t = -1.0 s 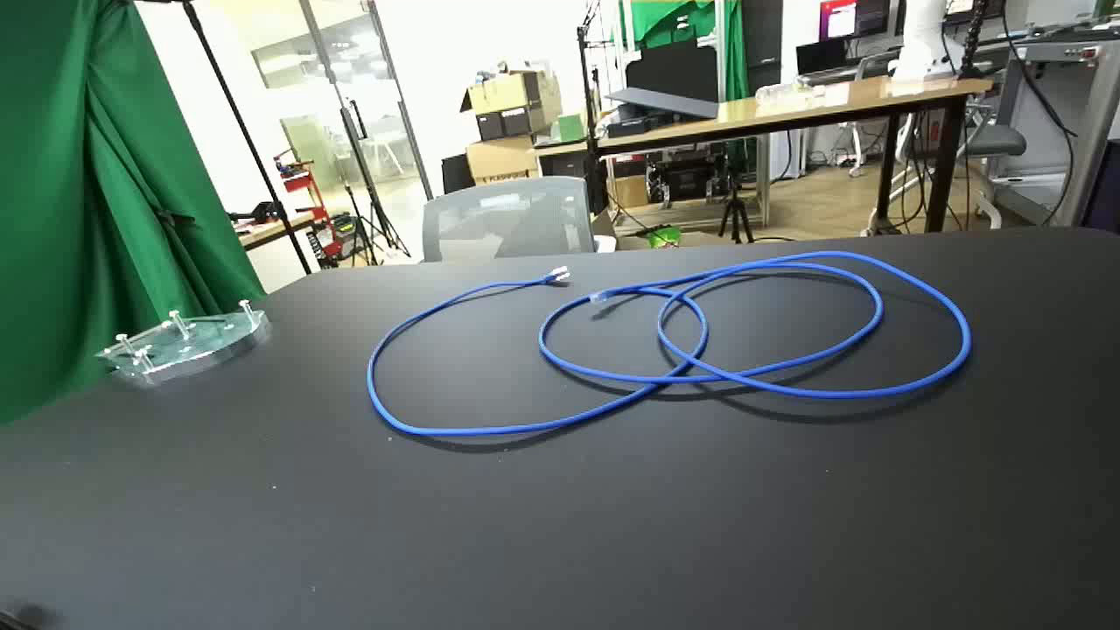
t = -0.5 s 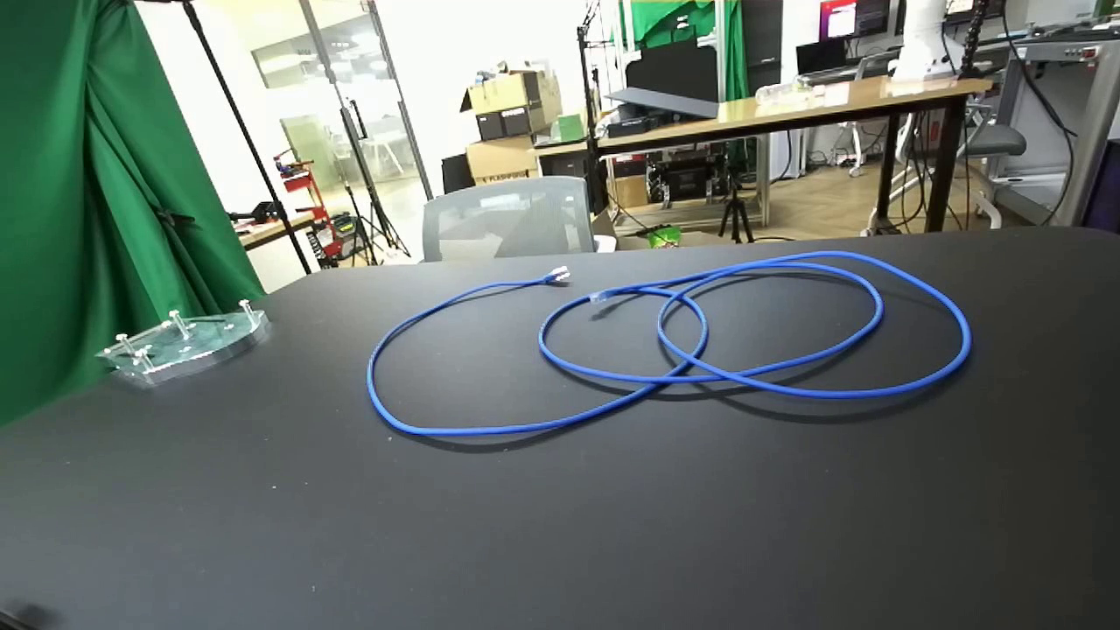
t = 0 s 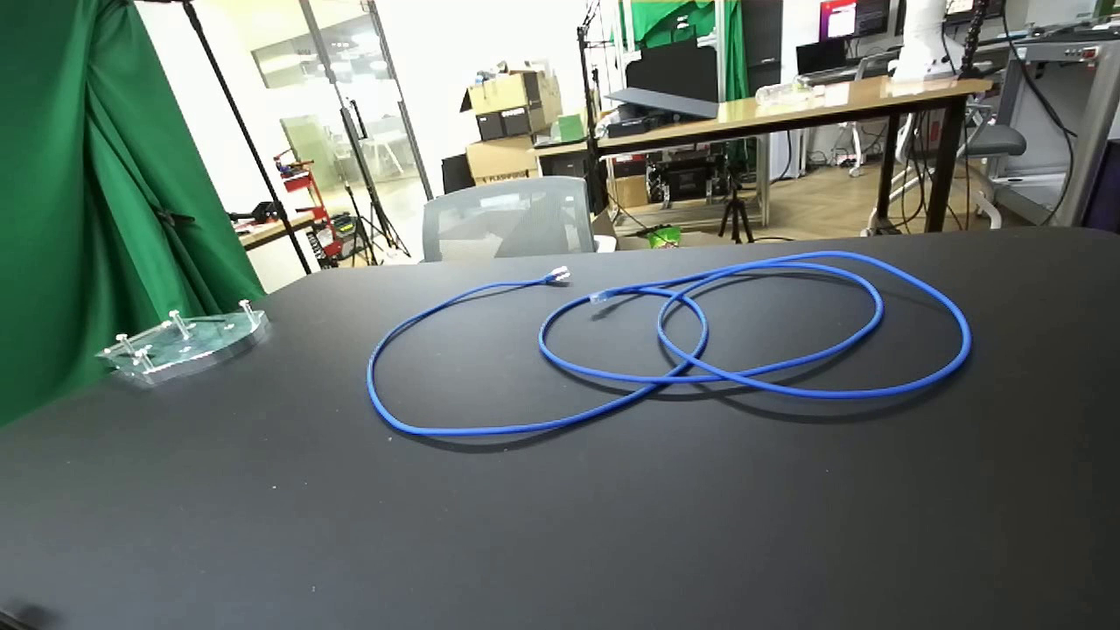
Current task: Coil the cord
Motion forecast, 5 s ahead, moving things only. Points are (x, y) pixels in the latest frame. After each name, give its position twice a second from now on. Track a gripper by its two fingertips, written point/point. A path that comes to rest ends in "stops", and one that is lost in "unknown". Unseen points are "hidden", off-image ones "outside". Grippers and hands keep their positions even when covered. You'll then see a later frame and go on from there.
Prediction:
black Robotiq gripper: outside outside outside outside outside (643, 24)/(784, 10) (650, 49)/(790, 38) (614, 186)/(741, 178) (594, 238)/(707, 242) (613, 277)/(724, 284) (628, 319)/(729, 322)

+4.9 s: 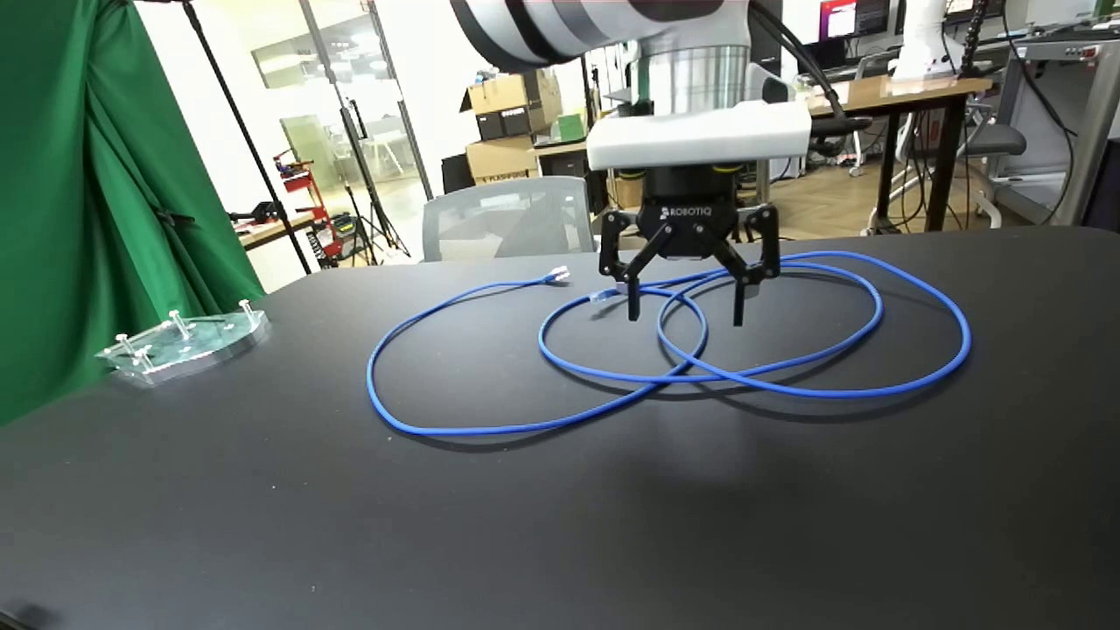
blue ethernet cord: (669, 341) (669, 341) (669, 341) (669, 341) (668, 341) (661, 338) (609, 317) (563, 310) (542, 322) (540, 334) (539, 340)
black Robotiq gripper: (633, 320)/(737, 326) (614, 315)/(708, 314) (611, 320)/(702, 320) (633, 329)/(688, 330) (650, 334)/(674, 336) (646, 323)/(658, 323) (573, 241)/(583, 240) (492, 209)/(501, 207) (428, 248)/(443, 247) (393, 294)/(424, 293) (380, 306)/(442, 305)

